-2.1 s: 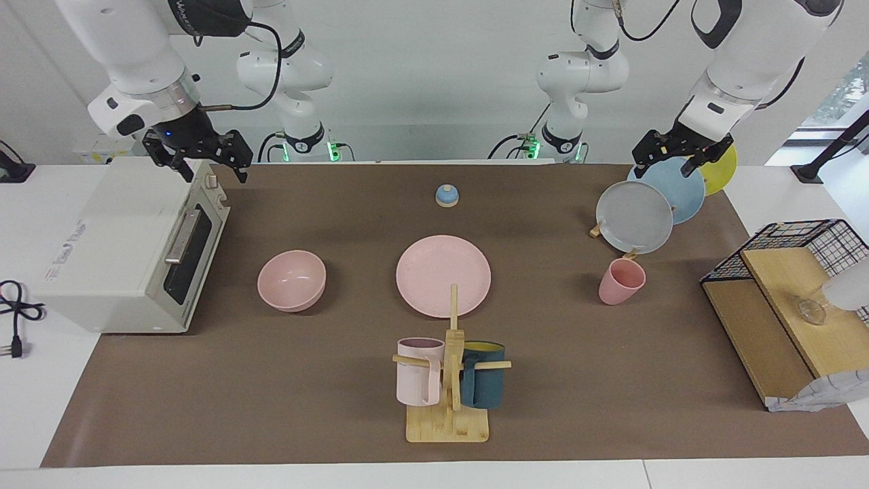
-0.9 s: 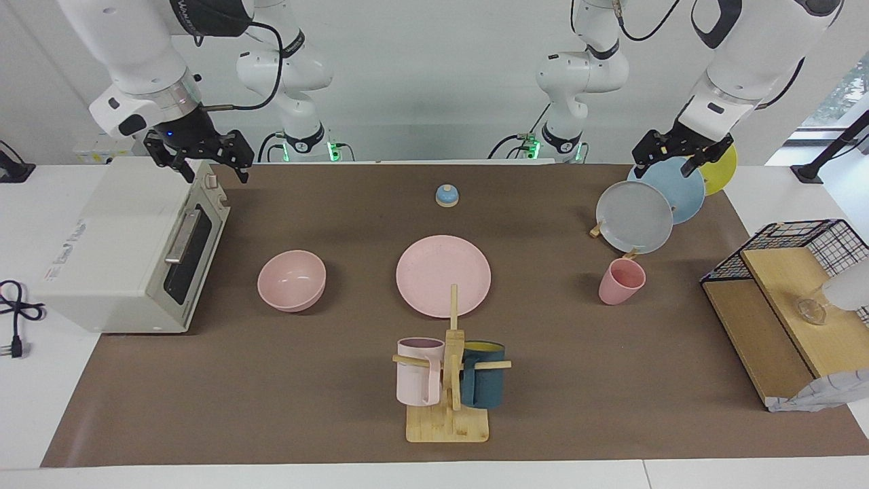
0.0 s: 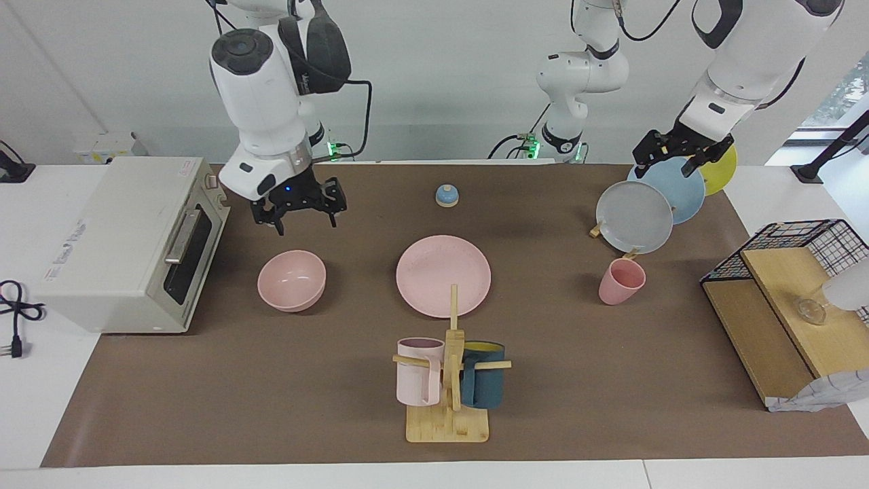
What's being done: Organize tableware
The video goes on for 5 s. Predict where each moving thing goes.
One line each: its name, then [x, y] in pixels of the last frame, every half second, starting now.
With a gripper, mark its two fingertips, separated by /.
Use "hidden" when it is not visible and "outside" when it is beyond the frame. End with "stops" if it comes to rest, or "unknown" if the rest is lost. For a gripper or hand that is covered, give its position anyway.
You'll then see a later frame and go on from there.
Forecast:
pink bowl: [292, 280] [292, 280] [292, 280] [292, 280] [293, 280] [363, 262] [422, 258] [440, 265] stops
robot's left gripper: [641, 175]/[684, 173] [641, 175]/[685, 173] [641, 175]/[685, 173] [641, 175]/[685, 173] [641, 175]/[685, 174] [636, 206]/[679, 204] [598, 269]/[635, 265] [593, 273]/[628, 269] [591, 276]/[623, 272] [602, 279]/[605, 279] [609, 275]/[612, 275]
robot's right gripper: [299, 246]/[345, 237] [304, 274]/[344, 267] [306, 276]/[339, 272] [317, 276]/[335, 273] [330, 271]/[332, 271] [403, 254]/[405, 254] [459, 251]/[461, 251] [466, 266]/[468, 266] [471, 267]/[472, 267] [468, 267]/[470, 267] [454, 266]/[479, 265]

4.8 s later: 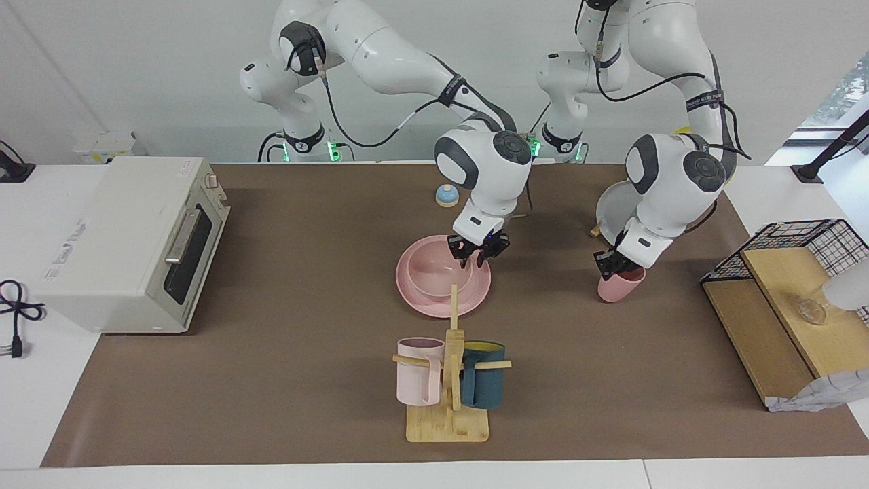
pink cup without handle: [621, 280] [602, 256] [584, 233] [491, 236] [445, 248] [438, 258] stops
robot's left gripper: [604, 279]/[607, 279] [615, 257]/[617, 257] [551, 226]/[554, 226] [458, 235]/[461, 234] [424, 251]/[427, 251] [418, 259]/[421, 259] [418, 266]/[421, 266] [419, 271]/[421, 270] [412, 274]/[439, 266] [480, 229]/[521, 219] [614, 200]/[655, 195]
robot's right gripper: [463, 267]/[474, 267] [434, 258]/[462, 259] [326, 238]/[368, 240] [208, 201]/[259, 204] [195, 195]/[243, 198] [185, 187]/[235, 189] [184, 181]/[233, 183] [183, 180]/[232, 182] [177, 177]/[225, 179] stops

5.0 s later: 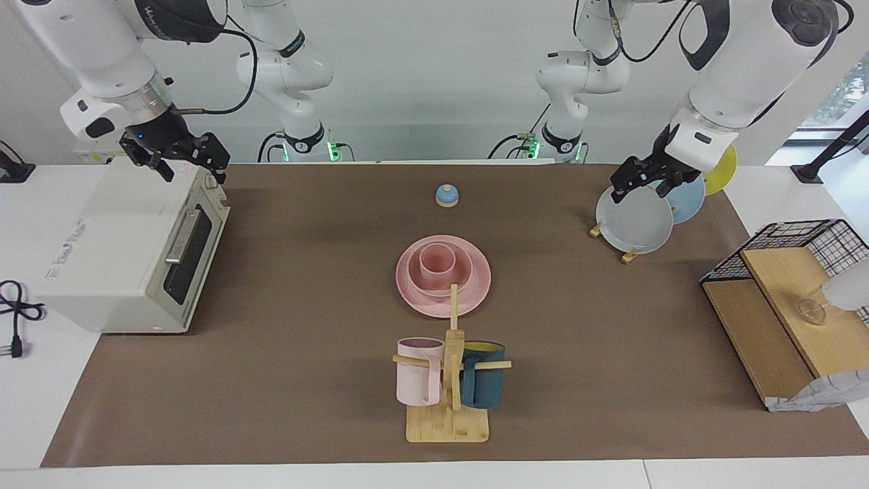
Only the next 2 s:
robot's left gripper: [616, 200]/[657, 195] [618, 204]/[658, 199] [636, 173]/[678, 168] stops

